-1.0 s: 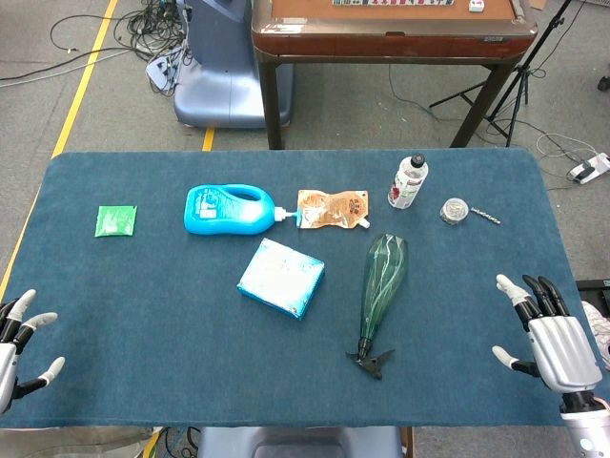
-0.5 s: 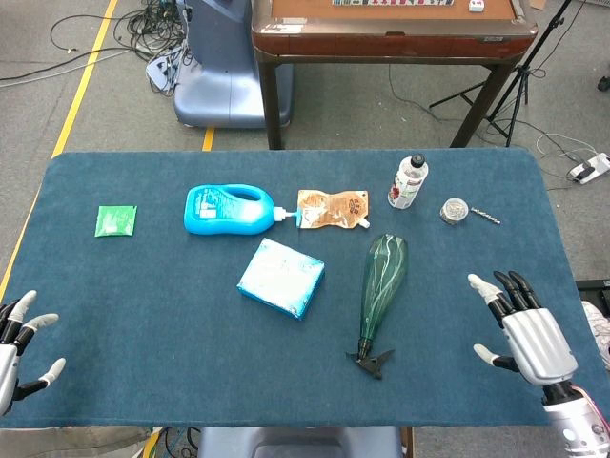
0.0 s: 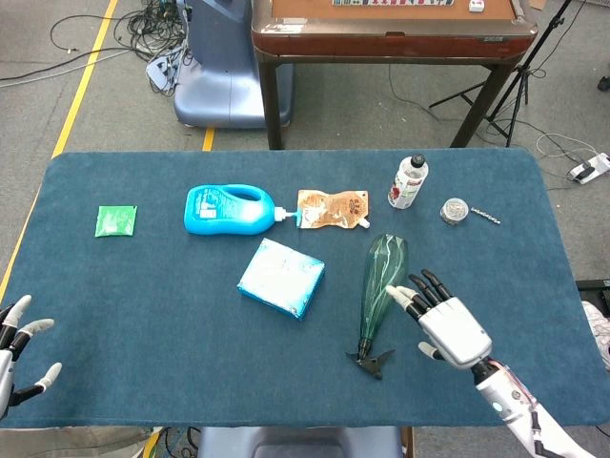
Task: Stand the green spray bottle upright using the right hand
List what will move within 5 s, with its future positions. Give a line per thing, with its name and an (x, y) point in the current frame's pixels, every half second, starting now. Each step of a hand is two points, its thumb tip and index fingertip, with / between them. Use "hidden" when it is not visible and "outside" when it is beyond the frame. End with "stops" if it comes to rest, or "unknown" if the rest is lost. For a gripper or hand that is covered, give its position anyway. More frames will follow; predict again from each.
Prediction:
green spray bottle: (380, 294) (380, 294) (380, 294) (382, 294) (395, 288) (400, 285) (398, 285) (398, 285) (388, 285) (375, 283) (354, 278)
left robot hand: (59, 364)/(52, 323) (55, 368)/(49, 326) (51, 370)/(43, 328) (47, 370)/(40, 329) stops
right robot hand: (420, 344)/(387, 287) (388, 341)/(349, 294) (382, 336)/(341, 295) (376, 320)/(343, 288) (379, 308)/(354, 274) (374, 306)/(346, 265) (371, 308)/(346, 278) (371, 309)/(350, 284) (365, 309)/(346, 280) (360, 299)/(351, 270) (358, 285)/(354, 255)

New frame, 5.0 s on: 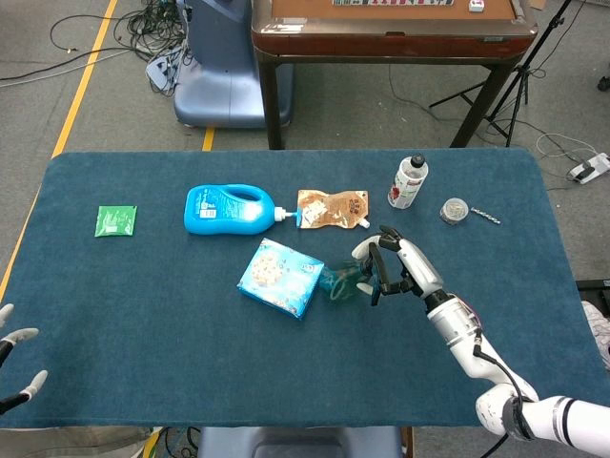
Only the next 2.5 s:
right robot hand: (358, 285)/(354, 255) (361, 278)/(356, 250) (363, 283)/(356, 249) (364, 290)/(356, 238) (372, 293)/(364, 224) (384, 296)/(379, 228)

